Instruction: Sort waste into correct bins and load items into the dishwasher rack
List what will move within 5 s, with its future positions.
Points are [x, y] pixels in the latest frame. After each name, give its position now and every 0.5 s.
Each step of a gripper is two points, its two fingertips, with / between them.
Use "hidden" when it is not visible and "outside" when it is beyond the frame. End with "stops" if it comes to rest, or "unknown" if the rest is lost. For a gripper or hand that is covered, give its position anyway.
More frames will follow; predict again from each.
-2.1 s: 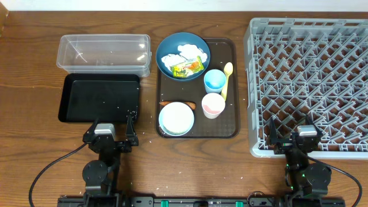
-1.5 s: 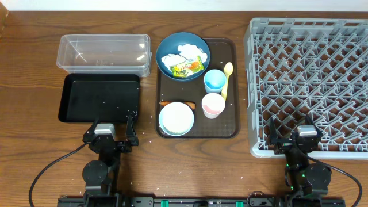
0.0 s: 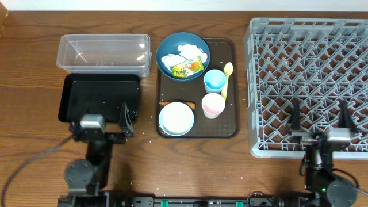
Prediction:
small crumpled white napkin: [173, 61] [173, 61] [173, 61] [173, 61] [173, 61] [172, 62] [171, 64] [171, 63] [170, 61] [168, 59] [150, 54]
large crumpled white napkin: [192, 53] [192, 53] [192, 53] [192, 53] [193, 53] [193, 54] [187, 52] [186, 53] [183, 54] stops
yellow-green snack wrapper: [187, 68] [187, 68] [187, 68] [187, 68] [185, 68] [181, 69] [181, 68] [181, 66] [181, 62] [181, 58] [172, 58]
robot's left gripper: [92, 105]/[125, 105] [96, 36]/[131, 40] [149, 6]/[178, 16] [176, 36]/[196, 48] [173, 46]/[192, 59] [175, 53]/[191, 67] [183, 60]/[184, 60] [182, 53]/[183, 54] [180, 48]/[181, 49] [180, 47]/[181, 47] [160, 32]/[160, 32]
robot's right gripper: [295, 101]/[338, 102] [287, 66]/[328, 58] [273, 64]/[306, 55] [269, 69]/[302, 60] [270, 73]/[302, 65] stops

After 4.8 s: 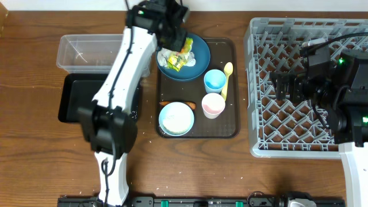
small crumpled white napkin: [166, 58] [132, 50] [124, 51] [123, 54] [124, 58] [122, 59] [122, 59] [122, 59] hidden hidden [122, 59]
large crumpled white napkin: [183, 54] [183, 54] [183, 54] [183, 54] [183, 54] [183, 54] [183, 54] [183, 54] hidden hidden [117, 47]
yellow-green snack wrapper: [180, 55] [164, 61] [167, 67] [176, 73] stops
robot's left gripper: [176, 39]/[176, 40] [136, 30]/[136, 30] [114, 31]/[115, 30] [118, 38]/[124, 38] [122, 37]/[133, 37] [170, 37]/[183, 43] [171, 49]/[187, 53] [177, 54]/[189, 58] [181, 58]/[182, 58] [154, 22]/[155, 22] [113, 45]/[115, 45]

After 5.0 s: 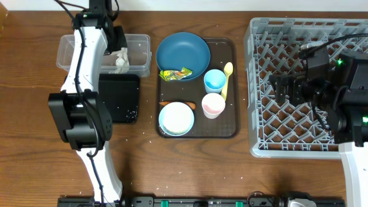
large crumpled white napkin: [117, 48] [119, 55] hidden [121, 55] [121, 55] [121, 55] [121, 55] [121, 55] [121, 55] hidden [121, 55]
yellow-green snack wrapper: [175, 74] [175, 74] [175, 74] [175, 74] [175, 74] [177, 75] [179, 76] [179, 75] [179, 72] [175, 60] [134, 51]
robot's left gripper: [113, 46]/[115, 46] [109, 48]/[123, 45] [140, 64]/[157, 60] [151, 77]/[168, 71] [153, 75]/[169, 68] [160, 77]/[174, 71] [164, 75]/[169, 73] [166, 74]/[167, 74] [166, 65]/[166, 65] [160, 51]/[161, 51] [109, 41]/[109, 41]

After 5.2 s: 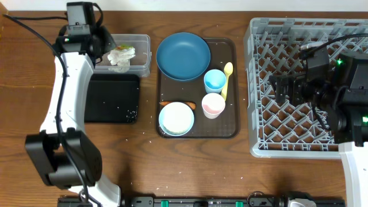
yellow-green snack wrapper: [117, 48] [114, 57] [103, 60] [102, 61] [102, 61] [102, 61] [102, 61] [102, 61] [102, 61] hidden hidden
light blue cup: [214, 82] [214, 82] [214, 82] [214, 82] [214, 82] [214, 82] [214, 82] [214, 82] [206, 64] [195, 39] [201, 41]
robot's left gripper: [100, 44]/[101, 44] [92, 49]/[108, 42] [103, 37]/[122, 34] [171, 63]/[189, 67] [195, 73]/[212, 79] [203, 78]/[208, 79] [203, 78]/[209, 80] [205, 77]/[206, 77] [194, 59]/[195, 59] [186, 40]/[187, 40] [192, 42]/[192, 42]
robot's right gripper: [270, 78]/[302, 70] [270, 78]/[302, 70] [270, 77]/[302, 70] [270, 77]/[302, 70] [270, 77]/[302, 70] [270, 78]/[302, 70] [270, 78]/[302, 70] [270, 78]/[302, 71] [271, 68]/[303, 61] [235, 40]/[252, 28] [208, 51]/[218, 37]

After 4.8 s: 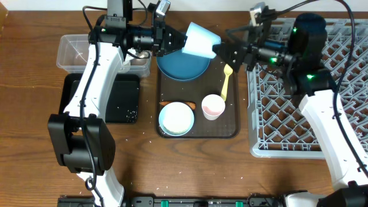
light blue cup: [201, 41] [201, 41] [200, 41] [243, 38] [295, 96] [318, 121] [316, 117] [311, 114] [307, 117] stops
robot's left gripper: [191, 41]/[191, 41] [193, 42]/[193, 42] [195, 44]/[195, 43] [193, 43]/[196, 41] [168, 54]/[176, 52] [150, 64]/[158, 62] [149, 64]/[157, 62] [149, 64]/[157, 62] [149, 64]/[158, 62] [194, 79]/[206, 85] [195, 94]/[208, 102]
robot's right gripper: [213, 48]/[224, 35] [202, 51]/[211, 39] [203, 49]/[209, 40] [250, 42]/[258, 41] [299, 96]/[316, 104] [316, 119]/[335, 129] [312, 108]/[329, 117] [307, 108]/[323, 117] [303, 105]/[323, 116] [318, 80]/[344, 93] [318, 83]/[344, 95]

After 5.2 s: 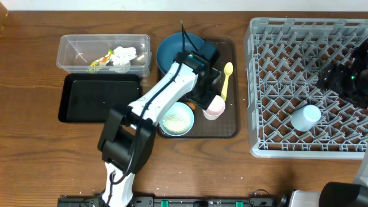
pink cup: [213, 107] [213, 110] [216, 69] [217, 53] [216, 50] [216, 48] [215, 47] [214, 46] [229, 43] [247, 40] [262, 37]
robot's left gripper: [195, 99]/[208, 106] [204, 103]/[204, 104] [208, 67]/[209, 67] [207, 52]/[207, 52] [207, 52]/[207, 52] [205, 51]/[205, 51] [207, 49]/[207, 49] [207, 49]/[207, 49] [207, 49]/[207, 49] [207, 49]/[207, 48] [207, 47]/[208, 46]
robot's right gripper: [318, 83]/[344, 95] [318, 83]/[344, 95] [287, 60]/[306, 64] [228, 52]/[243, 41] [216, 55]/[229, 44] [214, 56]/[225, 46] [209, 59]/[219, 49] [212, 54]/[219, 42] [212, 58]/[219, 47] [217, 54]/[223, 44] [280, 48]/[292, 49]

